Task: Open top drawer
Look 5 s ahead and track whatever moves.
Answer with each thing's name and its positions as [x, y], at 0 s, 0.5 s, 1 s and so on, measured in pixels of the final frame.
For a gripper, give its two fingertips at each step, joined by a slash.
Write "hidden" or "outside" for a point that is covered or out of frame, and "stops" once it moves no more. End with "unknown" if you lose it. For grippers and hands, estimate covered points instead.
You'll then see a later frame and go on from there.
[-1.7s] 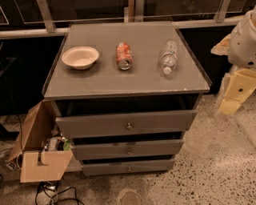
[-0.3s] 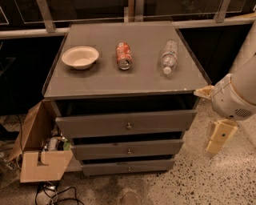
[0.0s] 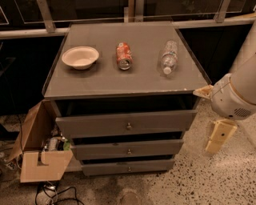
robot gripper with yellow fingers: [193, 92]/[208, 155] [180, 105]/[193, 163] [176, 110]/[189, 168] [173, 112]/[185, 167] [166, 111]/[174, 162] [165, 112]/[171, 161] [161, 113]/[165, 158] [158, 106]/[161, 149] [158, 107]/[161, 148] [159, 109]/[161, 148] [160, 113]/[162, 153]

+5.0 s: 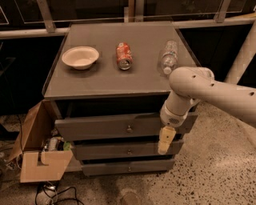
gray wooden top drawer: [127, 119] [127, 121] [127, 123] [127, 123] [127, 123] [127, 123] [127, 123] [127, 123] [127, 125] [128, 127] [128, 129]
robot gripper with yellow fingers: [160, 113]/[162, 153] [163, 116]/[166, 158] [165, 117]/[168, 159] [166, 116]/[169, 158] [168, 107]/[170, 151] [165, 111]/[168, 153] [163, 112]/[166, 153] [162, 113]/[164, 153] [165, 119]/[168, 162] [174, 128]/[179, 174] [176, 126]/[181, 171]

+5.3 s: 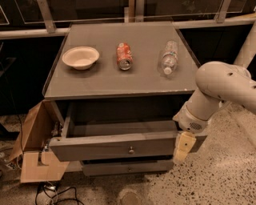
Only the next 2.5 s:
gray wooden top drawer: [128, 129] [128, 129] [128, 130] [128, 132] [128, 135] [128, 136]
robot gripper with yellow fingers: [173, 119]/[178, 163] [169, 122]/[173, 166] [168, 128]/[172, 173] [173, 134]/[177, 182] [186, 141]/[192, 195] [222, 156]/[231, 202]

